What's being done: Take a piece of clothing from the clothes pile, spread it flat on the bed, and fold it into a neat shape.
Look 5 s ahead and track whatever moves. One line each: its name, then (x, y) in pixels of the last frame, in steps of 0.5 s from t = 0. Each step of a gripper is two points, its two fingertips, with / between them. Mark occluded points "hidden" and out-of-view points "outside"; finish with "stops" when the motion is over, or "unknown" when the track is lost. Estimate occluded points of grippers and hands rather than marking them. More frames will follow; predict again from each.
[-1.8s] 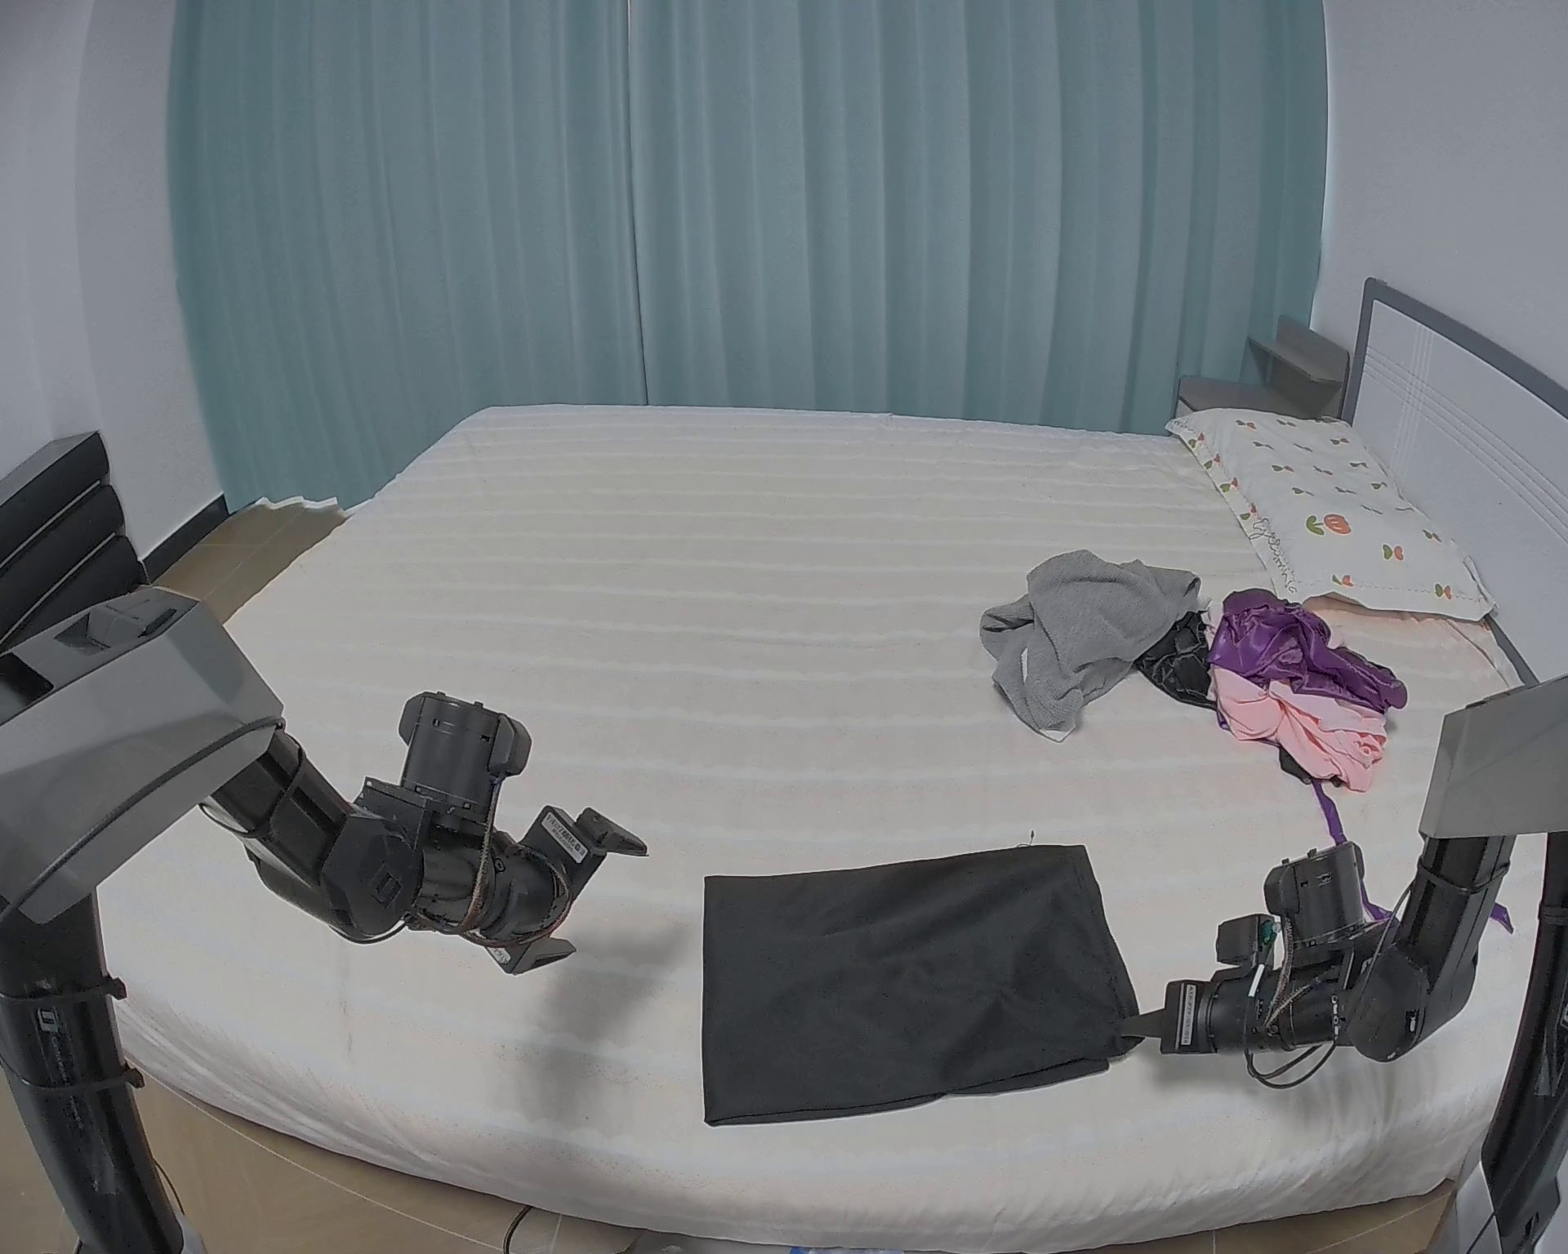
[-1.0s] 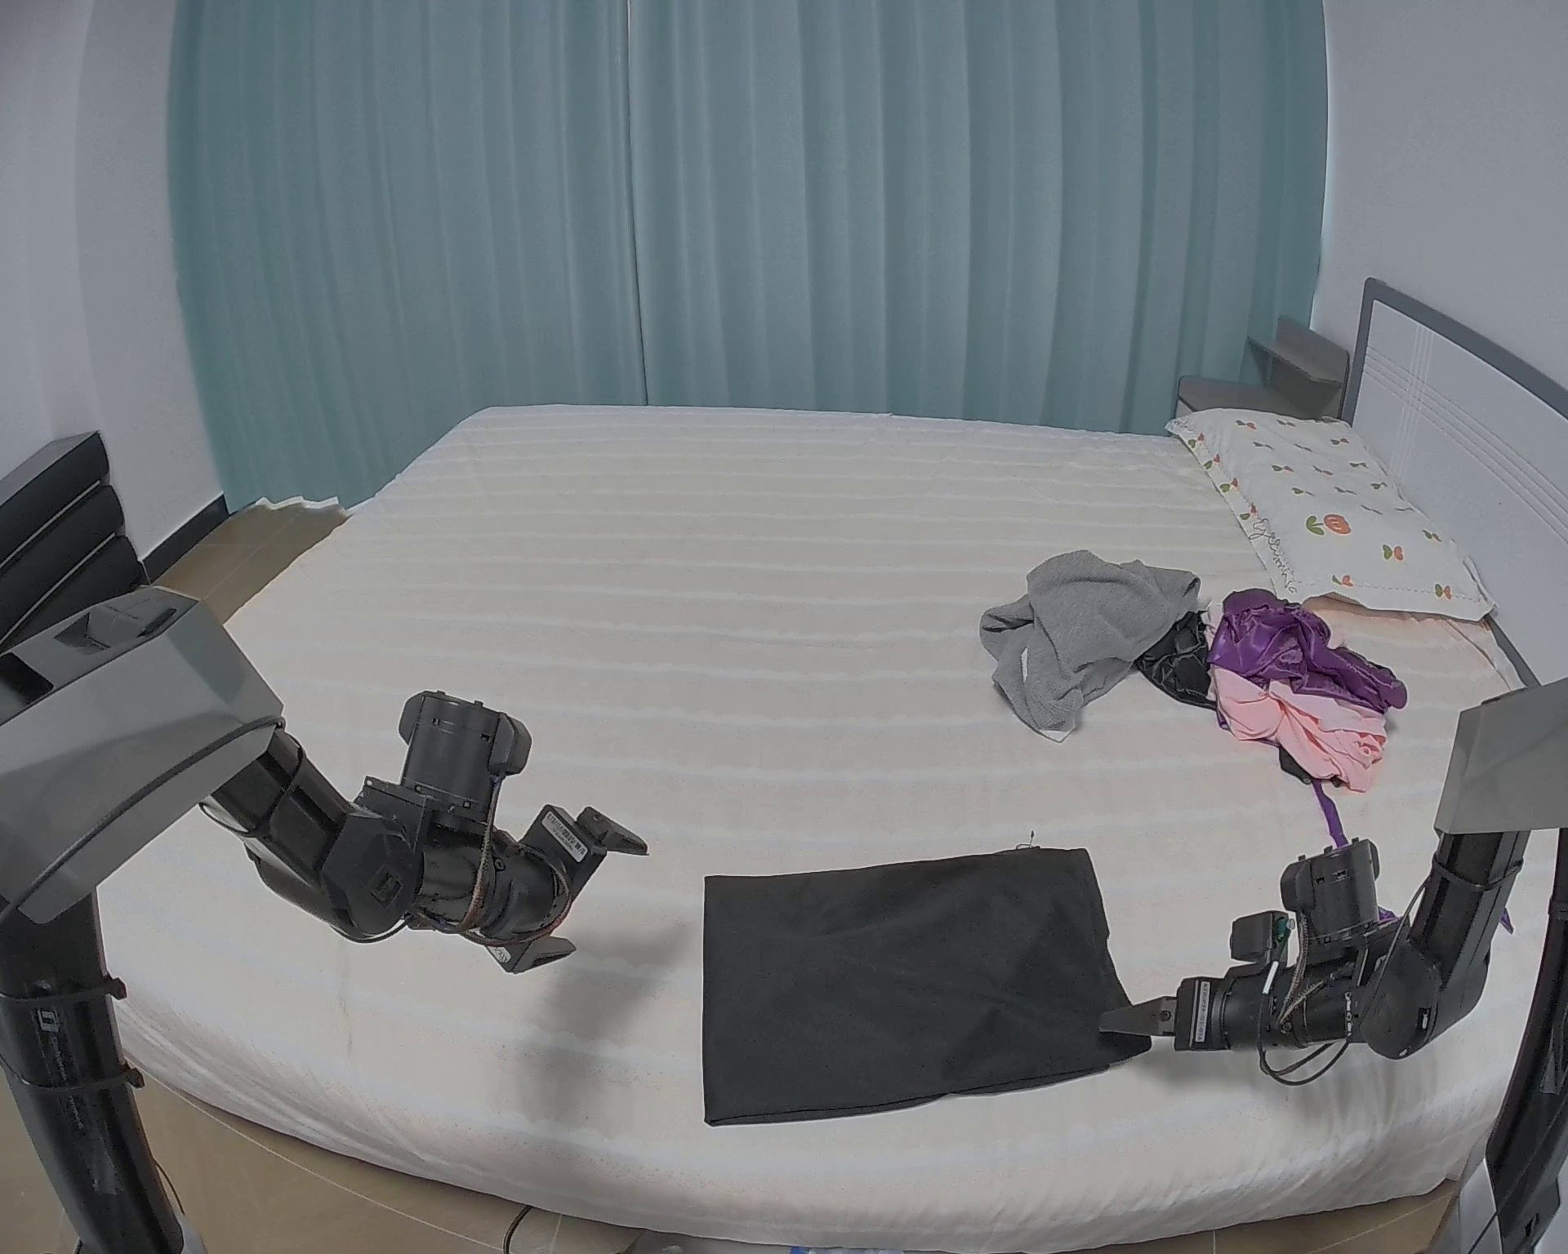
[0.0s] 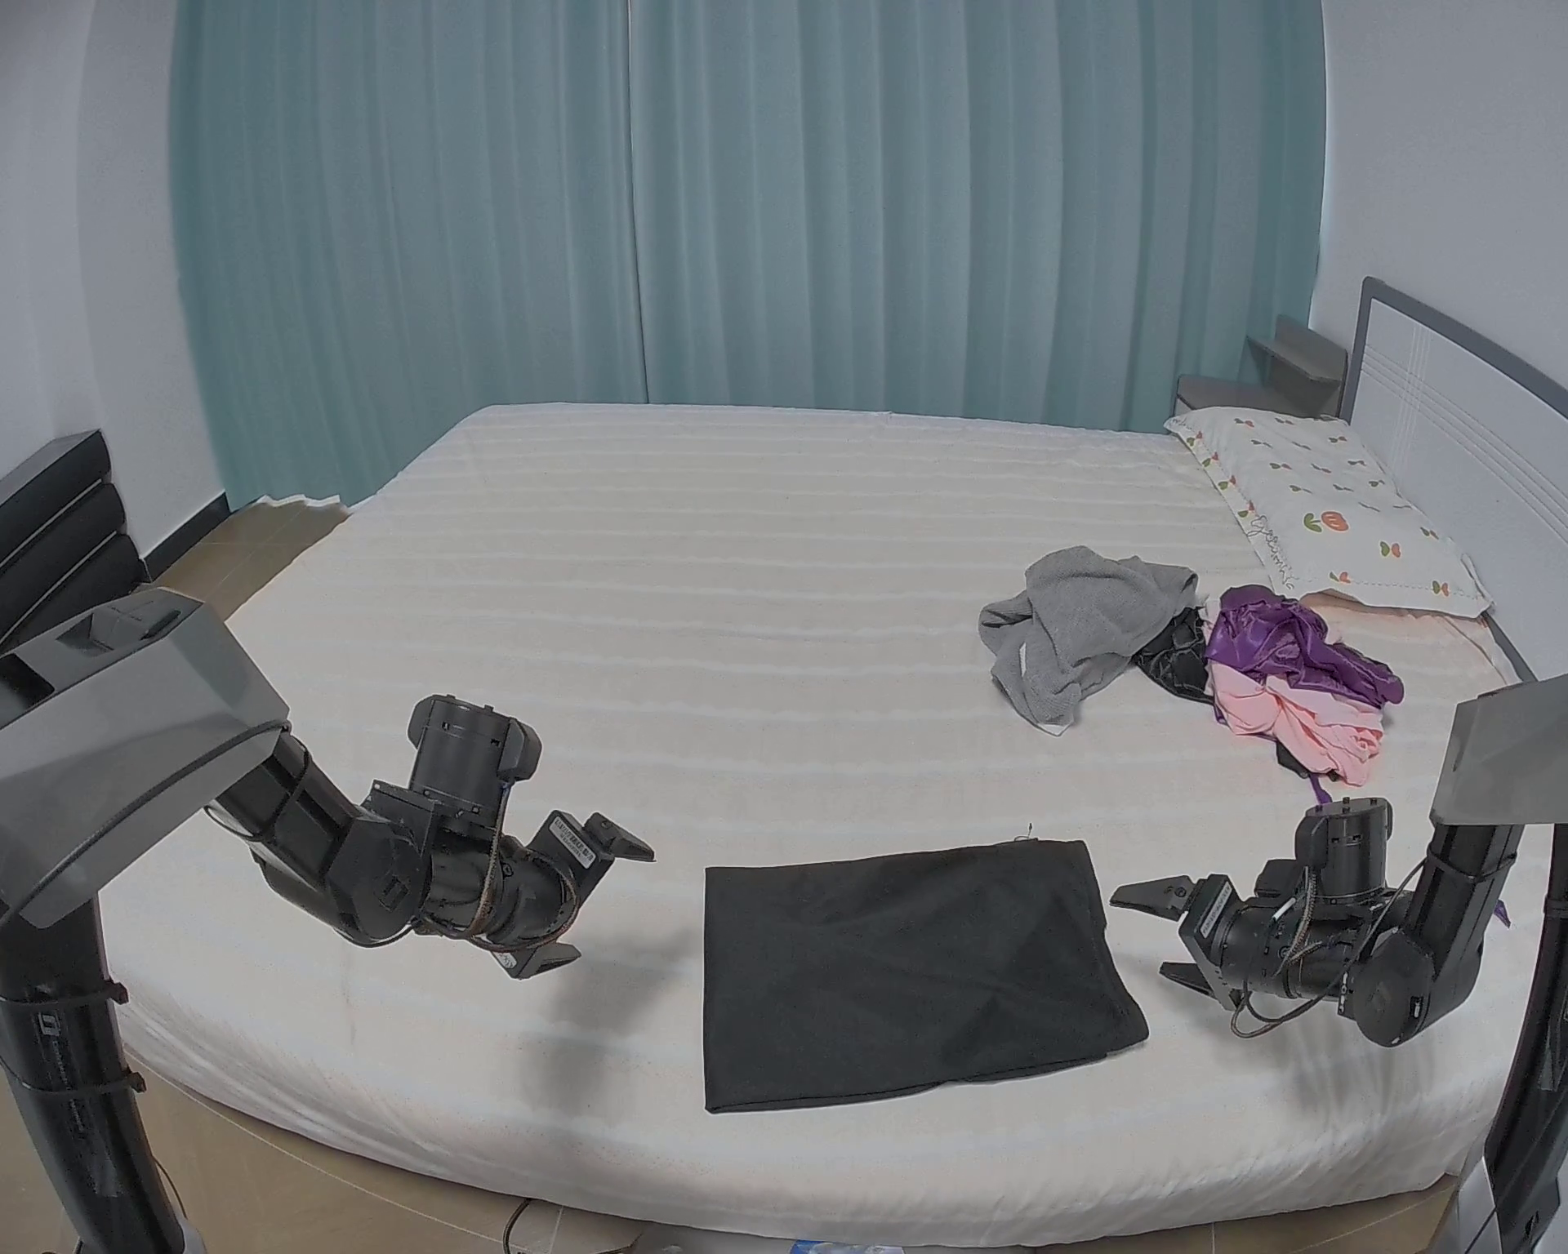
folded black garment: (906, 970) (901, 956) (855, 952) (806, 961) (806, 963) (806, 963) (804, 961) (804, 958) (798, 958) (792, 960) (775, 964)
robot's left gripper: (578, 952)/(648, 859) (578, 952)/(648, 859) (586, 954)/(658, 861) (560, 972)/(649, 903) (576, 972)/(674, 928) (598, 967)/(672, 935) (628, 949)/(634, 946) (627, 945)/(633, 941) (620, 942)/(626, 938) (600, 930)/(606, 926) (580, 923)/(586, 918)

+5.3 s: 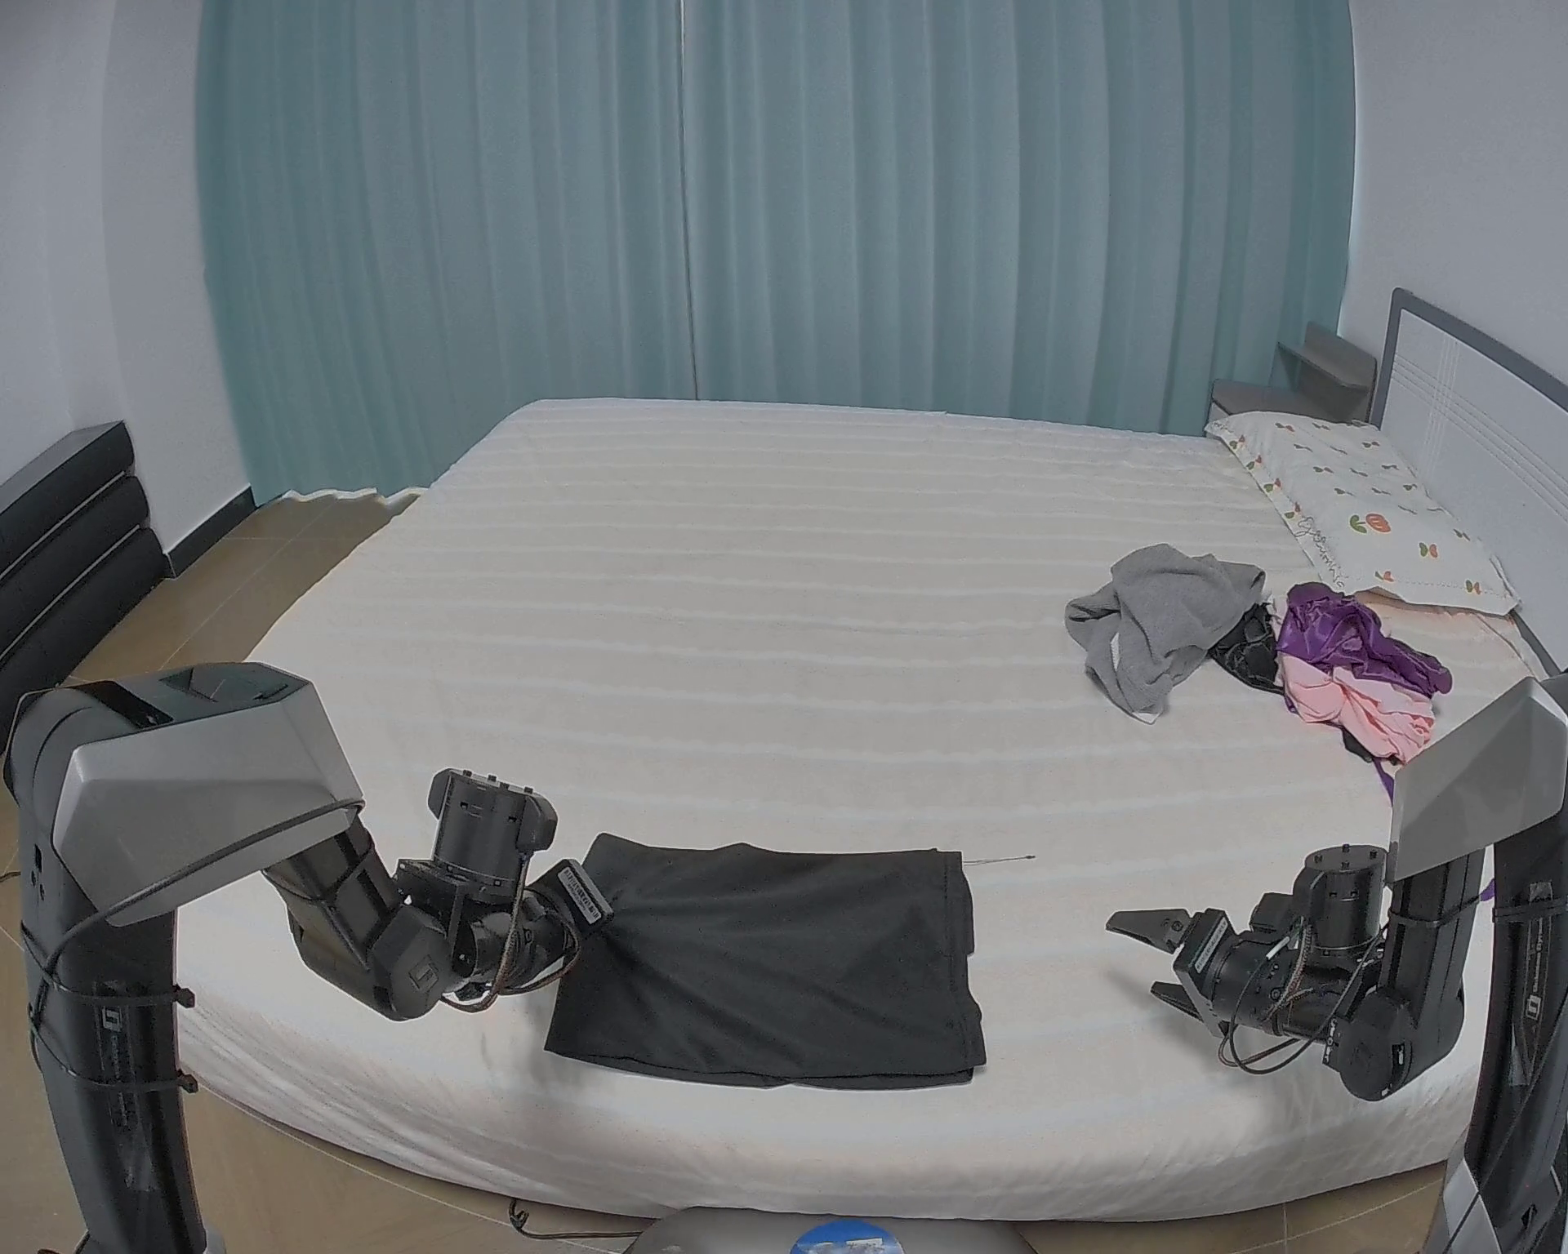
folded black garment: (769, 965) (769, 965) (794, 969) (803, 982) stops
robot's left gripper: (577, 921)/(583, 917) (577, 919)/(583, 914) (600, 929)/(606, 924) (564, 957)/(650, 897) (554, 949)/(634, 880) (528, 942)/(604, 870) (483, 929)/(551, 845) (367, 843)/(432, 740) (168, 808)/(238, 719) outside/(54, 805) outside
robot's right gripper: (1112, 923)/(1156, 987) (1080, 922)/(1127, 984) (1065, 928)/(1113, 988) (1065, 934)/(1113, 993) (1065, 936)/(1113, 995) (1065, 937)/(1114, 996) (1084, 926)/(1133, 986) (1214, 818)/(1268, 865) (1363, 837)/(1416, 840) (1448, 1025)/(1509, 958) outside

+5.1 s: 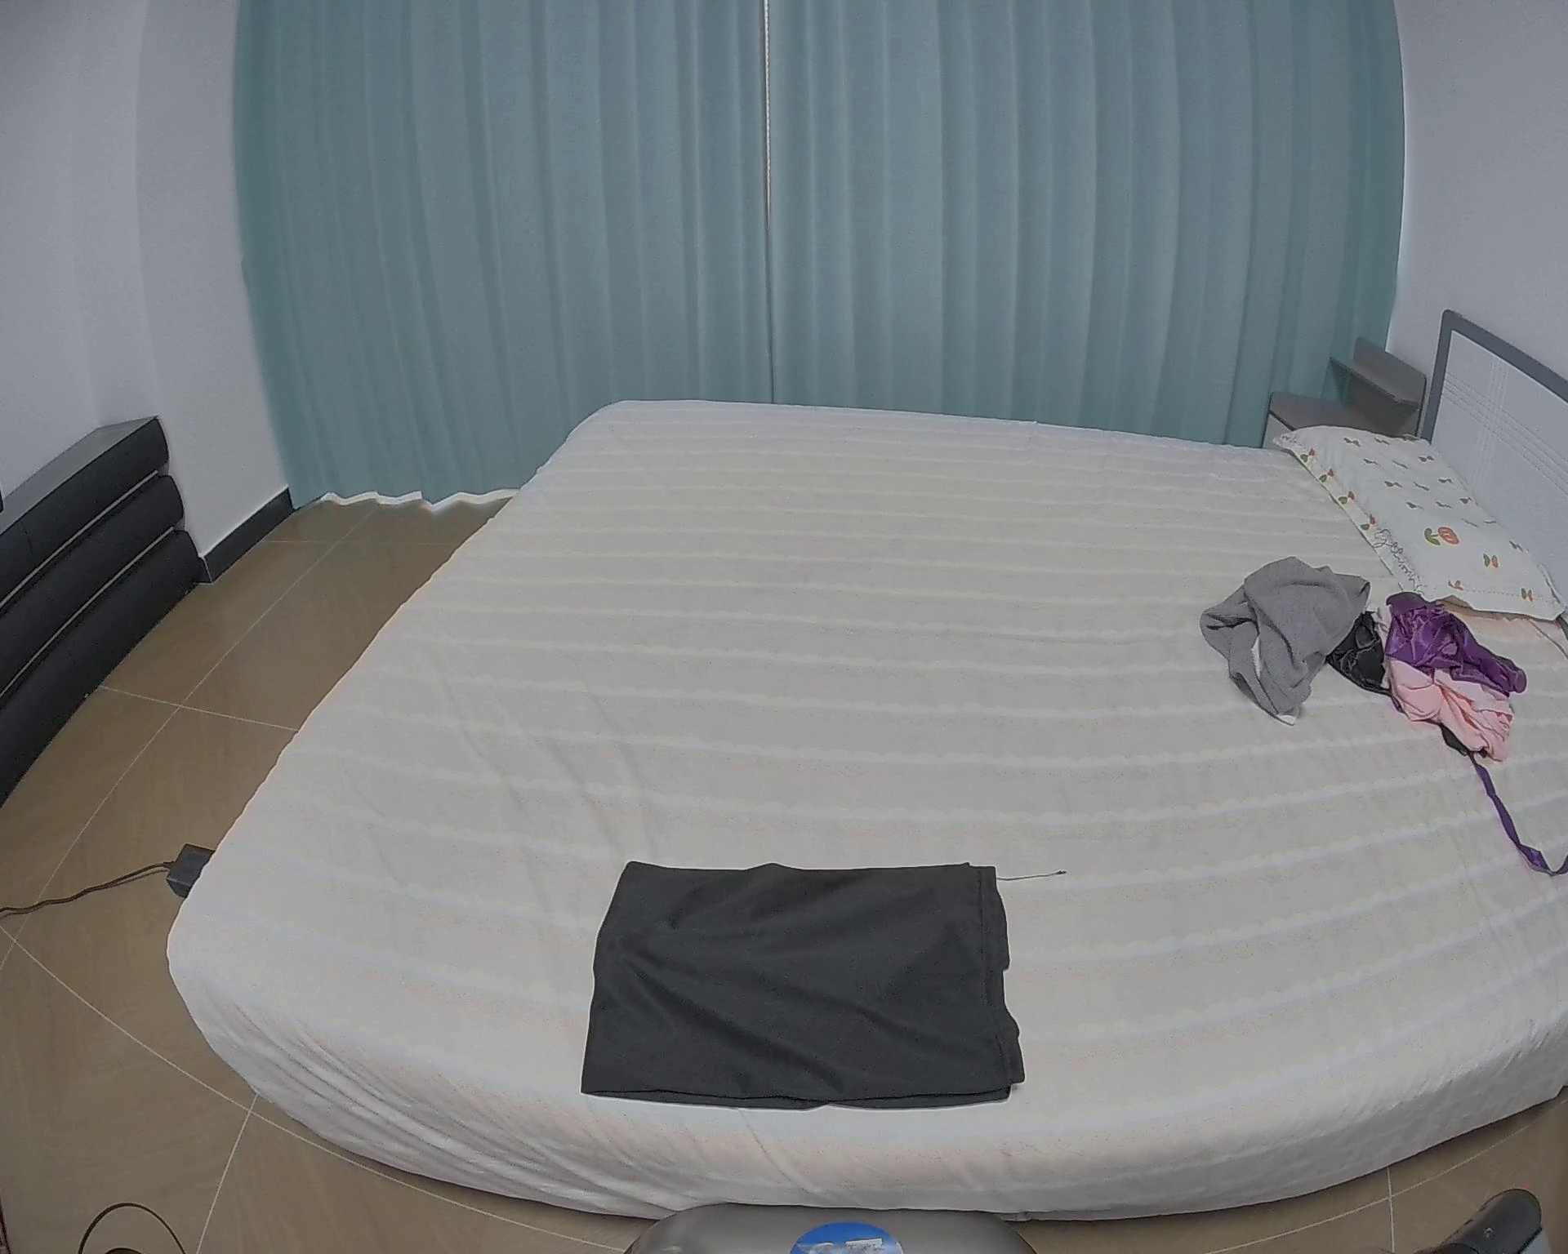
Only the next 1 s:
robot's left gripper: outside outside (26, 1012)/(123, 1052)
robot's right gripper: outside outside (1476, 1037)/(1562, 976)

